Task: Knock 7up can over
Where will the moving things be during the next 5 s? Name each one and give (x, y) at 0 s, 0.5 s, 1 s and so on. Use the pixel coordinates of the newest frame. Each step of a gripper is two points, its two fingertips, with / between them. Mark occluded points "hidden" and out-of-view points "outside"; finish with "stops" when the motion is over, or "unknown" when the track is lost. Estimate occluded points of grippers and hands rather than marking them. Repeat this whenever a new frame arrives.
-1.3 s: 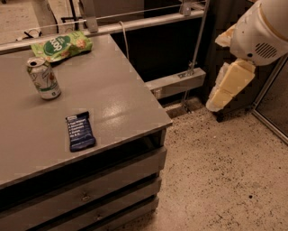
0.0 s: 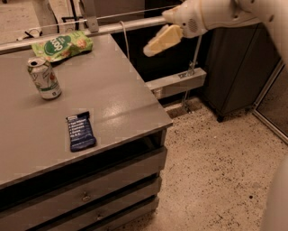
white and green 7up can: (44, 78) (44, 78) (44, 78) (44, 78) (44, 78) (44, 78) (44, 78) (44, 78) (44, 79) (46, 77) (52, 74)
robot gripper: (147, 52)/(163, 14) (118, 49)/(130, 15) (106, 51)/(118, 17) (101, 58)/(111, 23) (91, 75)/(99, 40) (78, 89)/(83, 53) (62, 96)/(66, 57) (50, 99)/(53, 59) (36, 94)/(41, 62) (36, 87)/(41, 67) (41, 81)/(46, 65)

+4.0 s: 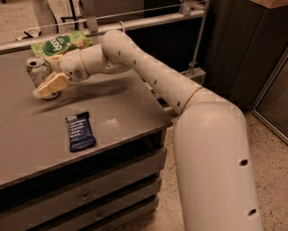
white and green 7up can: (44, 79) (46, 77) (52, 74) (57, 61) (66, 55) (77, 56) (91, 62) (103, 66) (111, 71) (118, 76) (119, 81)
robot gripper: (36, 94)/(41, 62) (36, 87)/(41, 67) (41, 81)/(46, 65) (47, 71)/(51, 55) (59, 66)/(61, 51) (73, 67)/(75, 52) (90, 74)/(90, 58) (103, 78)/(102, 62) (112, 84)/(110, 68) (118, 89)/(116, 73) (125, 95)/(116, 73)

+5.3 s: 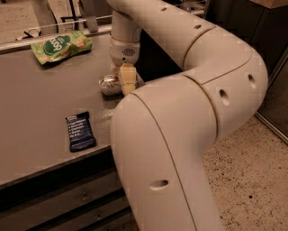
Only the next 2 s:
robot gripper: (129, 99)/(115, 72) (130, 101)/(115, 71) (130, 101)/(115, 71) (134, 94)/(120, 60) (140, 85)/(128, 44)

